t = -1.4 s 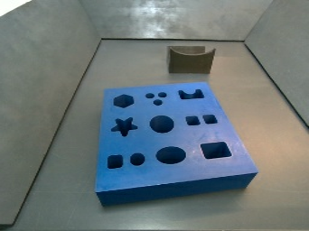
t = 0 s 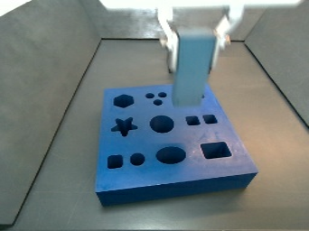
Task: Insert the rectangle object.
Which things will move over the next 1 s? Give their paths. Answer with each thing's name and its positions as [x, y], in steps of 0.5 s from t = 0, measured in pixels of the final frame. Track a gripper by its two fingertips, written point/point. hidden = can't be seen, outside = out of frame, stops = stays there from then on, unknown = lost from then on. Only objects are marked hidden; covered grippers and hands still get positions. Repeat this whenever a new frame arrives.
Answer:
blue rectangular block: [193, 68] [210, 117] [229, 133]
robot gripper: [172, 70]/[213, 69] [191, 120]/[229, 118] [211, 136]/[250, 133]

